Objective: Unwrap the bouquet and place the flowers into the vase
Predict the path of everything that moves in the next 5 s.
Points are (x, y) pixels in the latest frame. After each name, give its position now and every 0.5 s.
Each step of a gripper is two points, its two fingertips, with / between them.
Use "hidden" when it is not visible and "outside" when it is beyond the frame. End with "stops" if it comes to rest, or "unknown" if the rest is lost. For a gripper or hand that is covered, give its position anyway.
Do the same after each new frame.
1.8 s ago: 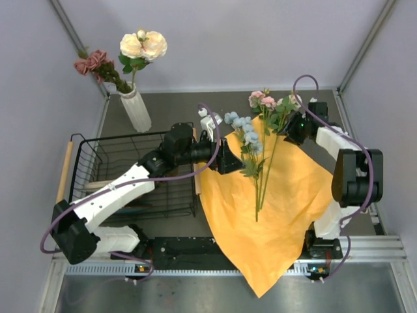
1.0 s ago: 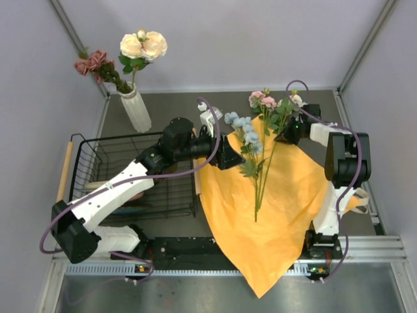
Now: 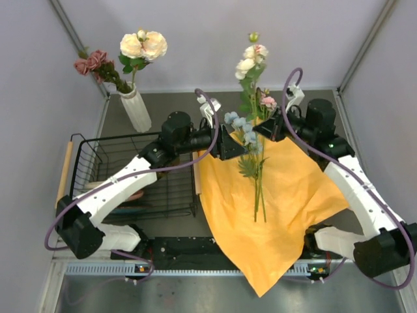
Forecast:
cream rose stem: (253, 98) (251, 98) (250, 98) (238, 91) (223, 82) (114, 47) (70, 35) (46, 32) (44, 28) (60, 32) (79, 44)
robot's left gripper: (240, 146)/(248, 150) (242, 141)/(245, 143) (247, 144)/(251, 147) (252, 146)/(252, 146) (235, 136)/(235, 136) (157, 92)/(157, 92) (102, 65)/(102, 65) (78, 60)/(78, 60) (82, 52)/(82, 52) (95, 57)/(95, 57) (112, 78)/(112, 78)
robot's right gripper: (255, 127)/(255, 127) (247, 129)/(247, 129) (247, 132)/(247, 132) (246, 133)/(246, 133) (250, 133)/(262, 129) (257, 132)/(272, 129) (256, 136)/(271, 133) (255, 138)/(271, 136) stops

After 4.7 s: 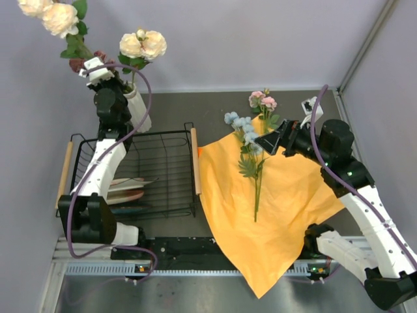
cream rose stem: (70, 36) (77, 50) (72, 60) (69, 64) (67, 66) stops
pink rose stem: (263, 129) (263, 129) (263, 129) (263, 129) (263, 129) (263, 129) (263, 129) (263, 129) (265, 126) (268, 122) (269, 100)
robot's left gripper: (105, 68)/(105, 68) (114, 89)/(120, 86) (120, 98)/(132, 93) (140, 108)/(157, 104) (205, 136)/(217, 139) (241, 151)/(251, 157) stops
robot's right gripper: (255, 139)/(271, 138) (254, 142)/(270, 141) (254, 144)/(269, 144) (252, 145)/(268, 145) (253, 143)/(268, 145) (264, 139)/(273, 143) (264, 137)/(268, 139) (263, 142)/(266, 143) (260, 140)/(264, 142) (267, 134)/(267, 134) (271, 119)/(271, 119)

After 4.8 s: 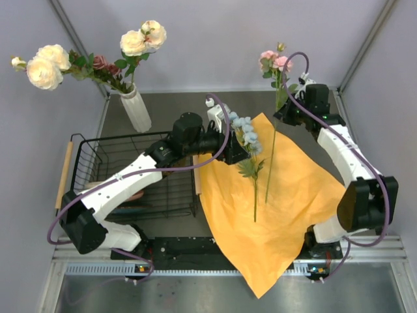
pink rose stem: (276, 99) (253, 101) (239, 105) (231, 112) (231, 110) (213, 99) (125, 76) (56, 59) (42, 43) (39, 35) (47, 33)
robot's left gripper: (238, 149)/(250, 156) (238, 142)/(249, 147) (236, 133)/(242, 136) (240, 133)/(243, 134) (241, 132)/(241, 132) (236, 128)/(236, 128) (168, 100)/(168, 100) (92, 66)/(92, 66) (69, 46)/(69, 46) (70, 39)/(70, 39) (75, 39)/(75, 39)
robot's right gripper: (275, 116)/(275, 116) (254, 134)/(254, 134) (244, 140)/(244, 140) (238, 147)/(238, 147) (238, 147)/(238, 147) (236, 149)/(243, 143) (253, 138)/(268, 134) (253, 139)/(269, 136) (254, 140)/(270, 136) stops

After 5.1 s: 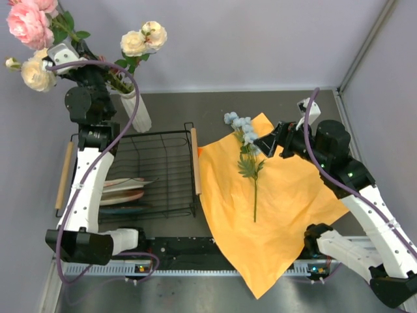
cream rose stem: (60, 70) (61, 70) (65, 57) (64, 62) stops
pink rose stem: (51, 33) (84, 42) (104, 62) (106, 57) (111, 62) stops
robot's left gripper: (80, 41)/(80, 41) (102, 57)/(102, 57) (121, 81)/(121, 81) (123, 93)/(132, 89) (178, 112)/(186, 112) (224, 138)/(231, 142) (233, 140)/(240, 143) (234, 138)/(241, 141) (233, 139)/(240, 142) (230, 139)/(238, 141) (236, 137)/(243, 138)
robot's right gripper: (255, 141)/(271, 138) (254, 141)/(271, 138) (252, 146)/(269, 143) (249, 148)/(266, 146) (249, 152)/(265, 152) (257, 166)/(263, 167) (254, 183)/(260, 184) (252, 181)/(256, 182) (252, 180)/(252, 180) (255, 166)/(255, 166) (258, 160)/(258, 160)

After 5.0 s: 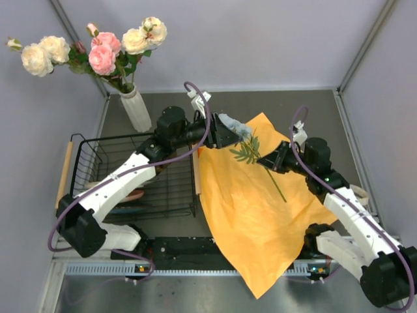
blue flower stem: (248, 145) (248, 119) (243, 115) (240, 109) (183, 91) (95, 66) (55, 68) (53, 62) (62, 56) (82, 61) (90, 68)
robot's left gripper: (236, 137)/(243, 138) (241, 140)/(246, 137) (250, 128)/(255, 126) (257, 122)/(257, 122) (233, 113)/(233, 113) (136, 72)/(136, 72) (76, 69)/(76, 69) (79, 60)/(79, 60) (86, 56)/(86, 56) (104, 69)/(104, 69) (116, 80)/(116, 80)
robot's right gripper: (258, 160)/(258, 160) (264, 149)/(264, 149) (264, 150)/(264, 150) (263, 153)/(263, 153) (262, 155)/(269, 153) (261, 157)/(269, 156) (262, 158)/(270, 157) stops

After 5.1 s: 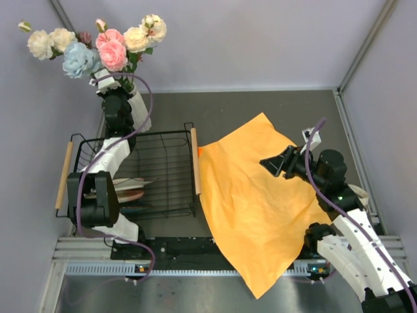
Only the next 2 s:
blue flower stem: (91, 70) (88, 84) stops
robot's left gripper: (116, 79)/(116, 79) (108, 90)/(126, 82) (117, 102)/(138, 94) (160, 119)/(178, 115) (217, 137)/(232, 146)
robot's right gripper: (261, 160)/(271, 160) (261, 161)/(271, 161) (261, 161)/(270, 161) (262, 162)/(272, 163) (278, 158)/(299, 159)

